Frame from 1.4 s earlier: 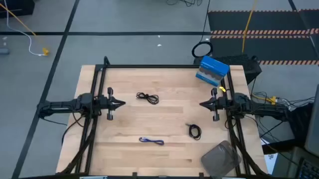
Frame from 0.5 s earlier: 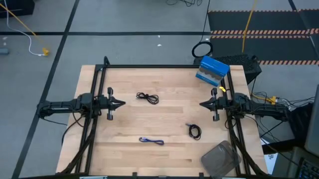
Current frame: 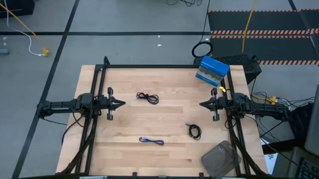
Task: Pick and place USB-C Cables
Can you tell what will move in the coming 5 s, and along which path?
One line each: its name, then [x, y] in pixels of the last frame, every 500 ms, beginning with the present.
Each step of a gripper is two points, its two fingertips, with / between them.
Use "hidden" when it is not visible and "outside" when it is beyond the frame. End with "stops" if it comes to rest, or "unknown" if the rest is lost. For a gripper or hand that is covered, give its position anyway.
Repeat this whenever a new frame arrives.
robot's left gripper: [126, 103]/[126, 104] [126, 103]/[126, 104] [126, 103]/[126, 104] [126, 103]/[126, 104] [126, 103]/[126, 104] [126, 103]/[126, 104] [126, 103]/[126, 104] [126, 103]/[126, 104] [121, 98]/[121, 99] [112, 94]/[112, 94] [108, 85]/[108, 86]
robot's right gripper: [200, 105]/[200, 105] [200, 105]/[200, 105] [200, 105]/[200, 105] [200, 104]/[200, 104] [202, 101]/[202, 101] [204, 95]/[204, 95] [204, 90]/[204, 90] [204, 86]/[204, 86] stops

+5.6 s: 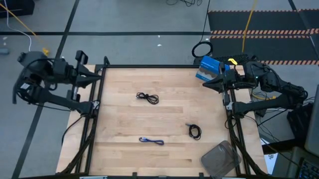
robot's left gripper: [104, 77]/[104, 78] [112, 82]/[112, 83] [123, 85]/[123, 86] [129, 86]/[128, 87] [129, 86]/[129, 87] [129, 86]/[128, 87] [129, 86]/[128, 87] [129, 87]/[129, 88] [134, 96]/[134, 97] [145, 116]/[144, 117] [147, 120]/[147, 121]
robot's right gripper: [203, 85]/[203, 85] [203, 85]/[203, 85] [197, 92]/[197, 92] [198, 98]/[198, 98] [196, 111]/[196, 111] [197, 117]/[197, 117] [199, 121]/[199, 121] [196, 128]/[196, 128] [196, 136]/[196, 133] [193, 138]/[193, 133] [193, 138]/[193, 133]

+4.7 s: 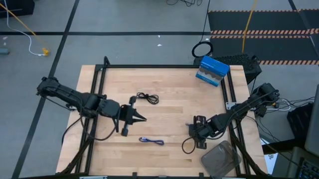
robot's right gripper: [194, 138]/[194, 133] [192, 139]/[192, 134] [192, 140]/[193, 135] [193, 137]/[193, 136] [193, 138]/[193, 137] [201, 136]/[201, 136] [215, 142]/[215, 141] [225, 150]/[225, 149] [228, 153]/[229, 152] [224, 158]/[225, 158] [220, 163]/[221, 162]

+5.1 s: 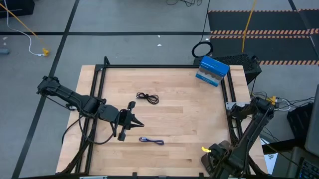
robot's left gripper: [144, 125]/[144, 126] [144, 125]/[144, 126] [144, 125]/[144, 126] [145, 125]/[145, 126] [145, 125]/[144, 126] [145, 125]/[144, 126] [146, 126]/[146, 127] [153, 132]/[152, 133] [153, 135]/[152, 142] stops
robot's right gripper: [220, 163]/[221, 163] [218, 166]/[219, 165] [215, 166]/[216, 166] [214, 167]/[216, 165] [215, 167]/[219, 164] [212, 151]/[215, 148] [192, 136]/[194, 132] [181, 138]/[182, 133] [178, 136]/[178, 131] stops

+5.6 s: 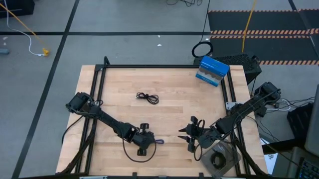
blue bundled cable: [152, 141] [154, 139] [156, 136] [160, 134] [169, 132] [174, 132] [174, 132] [175, 132] [177, 132] [186, 134] [206, 146]
robot's left gripper: [151, 141]/[151, 143] [151, 141]/[151, 142] [152, 140]/[152, 141] [159, 133]/[158, 134] [169, 130]/[169, 131] [175, 131]/[175, 132] [175, 130]/[175, 132] [175, 131]/[175, 132] [170, 127]/[169, 134] [158, 123]/[157, 131] [156, 124]/[155, 132]
robot's right gripper: [178, 136]/[178, 131] [178, 136]/[178, 131] [178, 136]/[178, 131] [176, 135]/[176, 130] [174, 133]/[174, 127] [174, 135]/[174, 126] [174, 132]/[174, 128] [175, 131]/[175, 130] [175, 132]/[175, 131] [182, 132]/[182, 131] [199, 146]/[199, 145]

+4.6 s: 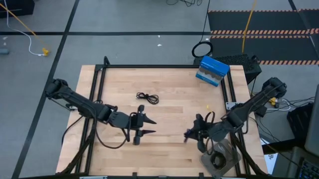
blue bundled cable: [189, 135] [210, 149] [222, 153] [223, 153] [220, 154] [220, 155] [220, 155] [219, 156] stops
robot's left gripper: [157, 124]/[156, 131] [156, 124]/[155, 132] [156, 124]/[155, 132] [156, 124]/[155, 132] [156, 124]/[155, 132] [156, 124]/[155, 132] [156, 124]/[155, 132] [156, 124]/[155, 132] [156, 124]/[155, 131] [156, 123]/[156, 130] [155, 117]/[155, 125]
robot's right gripper: [184, 136]/[184, 135] [204, 147]/[204, 146] [217, 150]/[218, 149] [220, 149]/[220, 149] [218, 154]/[218, 154] [219, 155]/[219, 154] [217, 157]/[217, 154] [216, 159]/[215, 156] [215, 161]/[214, 158] [215, 162]/[214, 158] [206, 154]/[206, 151]

